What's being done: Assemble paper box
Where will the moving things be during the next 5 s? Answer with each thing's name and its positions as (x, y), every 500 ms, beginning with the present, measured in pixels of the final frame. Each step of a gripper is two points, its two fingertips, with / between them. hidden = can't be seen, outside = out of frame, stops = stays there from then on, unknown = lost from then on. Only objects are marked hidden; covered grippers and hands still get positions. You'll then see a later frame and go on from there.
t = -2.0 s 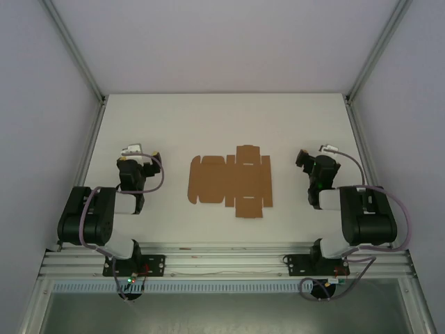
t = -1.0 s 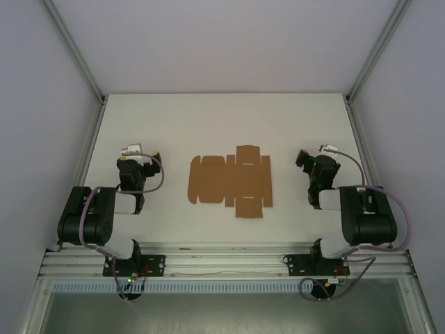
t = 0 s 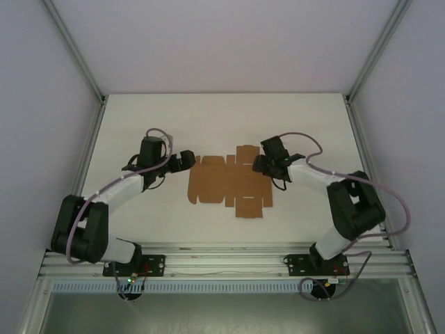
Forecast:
brown cardboard box: (233, 180) (230, 175) (231, 169) (233, 169) (233, 162) (229, 131) (233, 122) (237, 114) (235, 162) (231, 166) (233, 168)
left gripper: (191, 160)/(178, 167) (200, 171)/(180, 180) (205, 168)/(186, 178) (213, 155)/(198, 163) (207, 151)/(205, 153) (207, 128)/(205, 130) (205, 122)/(203, 124) (204, 117)/(202, 119) (185, 153)/(175, 163) (199, 147)/(188, 154) (215, 137)/(203, 146)
right gripper: (257, 168)/(266, 169) (257, 169)/(265, 170) (256, 167)/(264, 170) (256, 167)/(264, 170) (259, 162)/(268, 166) (273, 142)/(284, 151) (274, 133)/(281, 139) (275, 124)/(278, 127) (266, 159)/(268, 161) (249, 159)/(252, 161) (244, 163)/(247, 165)

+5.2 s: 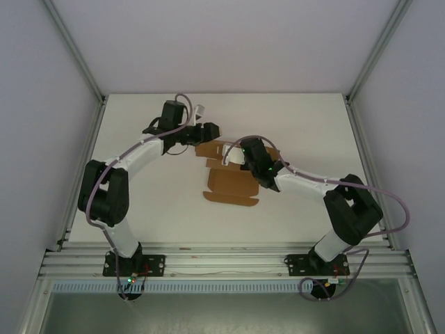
brown cardboard box: (234, 170) (231, 167) (227, 164) (225, 162) (226, 163) (228, 163) (228, 164) (225, 167) stops
left gripper: (222, 133)/(210, 142) (224, 132)/(215, 142) (227, 130)/(220, 141) (227, 131)/(221, 143) (215, 140)/(209, 149) (203, 148)/(196, 156) (195, 154)/(188, 161) (199, 152)/(192, 159) (202, 151)/(194, 157) (197, 150)/(191, 157) (203, 152)/(199, 157)
right gripper: (242, 165)/(245, 167) (241, 164)/(244, 167) (239, 164)/(242, 166) (239, 162)/(242, 164) (243, 155)/(246, 158) (247, 148)/(251, 152) (250, 143)/(254, 147) stops

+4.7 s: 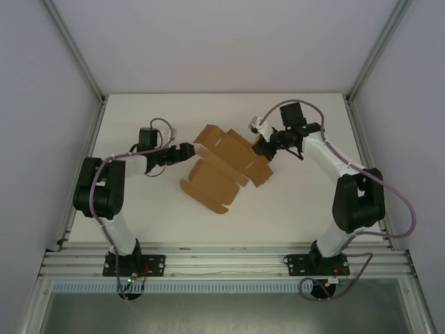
brown cardboard box: (225, 168) (223, 167) (224, 166) (232, 169) (237, 169) (239, 166) (241, 164) (238, 168) (235, 171) (234, 172) (227, 177)
left gripper: (195, 150)/(189, 157) (208, 153)/(205, 156) (212, 154)/(210, 156) (206, 152)/(198, 158) (207, 151)/(197, 157) (211, 151)/(202, 156) (215, 150)/(207, 154) (217, 161)/(210, 162) (215, 166)/(211, 168) stops
right gripper: (250, 145)/(254, 148) (248, 145)/(252, 149) (247, 145)/(250, 149) (249, 152)/(253, 154) (248, 156)/(252, 158) (245, 158)/(248, 160) (242, 160)/(245, 162) (241, 166)/(245, 168) (238, 172)/(241, 174) (237, 173)/(241, 175) (232, 173)/(237, 175)

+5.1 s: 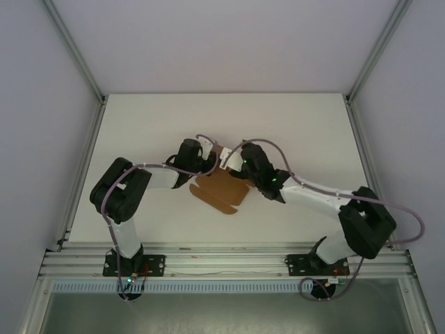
brown cardboard box: (225, 178) (227, 181) (226, 181) (222, 180) (223, 172) (225, 163) (221, 159) (220, 157) (220, 157) (222, 159) (223, 159)
left gripper: (216, 165)/(211, 166) (216, 166)/(212, 167) (217, 165)/(213, 166) (220, 163)/(215, 165) (217, 158)/(213, 159) (213, 151)/(209, 152) (213, 149)/(209, 150) (215, 150)/(211, 151) (218, 153)/(213, 155) (215, 148)/(210, 150) (222, 147)/(218, 150)
right gripper: (231, 173)/(236, 175) (228, 146)/(235, 151) (225, 152)/(232, 156) (226, 152)/(232, 156) (233, 152)/(239, 156) (243, 152)/(248, 155) (245, 151)/(250, 154) (245, 151)/(250, 154) (243, 154)/(248, 157) stops

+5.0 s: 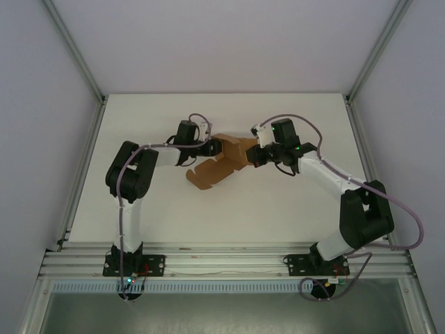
left gripper: (222, 147)/(218, 150) (222, 147)/(218, 149) (212, 147)/(209, 149) (211, 150)/(207, 151) (209, 150)/(206, 150) (208, 148)/(204, 149) stops
right gripper: (246, 154)/(251, 158) (248, 152)/(253, 156) (252, 145)/(260, 149) (249, 137)/(261, 143) (240, 138)/(252, 143) (243, 142)/(254, 147) (256, 157)/(267, 160) (246, 152)/(259, 155) (234, 150)/(247, 153) (256, 145)/(267, 150) (277, 140)/(287, 147)

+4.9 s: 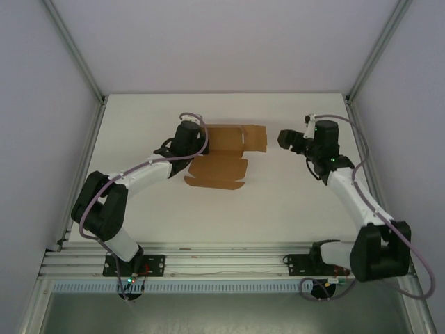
brown cardboard box: (222, 154) (220, 156) (219, 158) (226, 154) (233, 151) (235, 150) (233, 151) (233, 152) (234, 153) (234, 154) (225, 173)
left gripper: (208, 146)/(204, 147) (208, 147)/(204, 148) (207, 147)/(204, 148) (211, 147)/(207, 147) (214, 146)/(210, 146) (214, 145)/(211, 146) (213, 145)/(210, 146) (214, 146)/(210, 147) (215, 147)/(212, 147) (217, 148)/(213, 148) (211, 161)/(207, 161)
right gripper: (280, 140)/(291, 147) (259, 143)/(266, 148) (242, 145)/(245, 148) (235, 139)/(242, 144) (229, 133)/(238, 139) (230, 133)/(240, 139) (239, 139)/(247, 142) (239, 142)/(248, 144) (232, 145)/(244, 147) (226, 147)/(240, 149) (241, 140)/(256, 145)

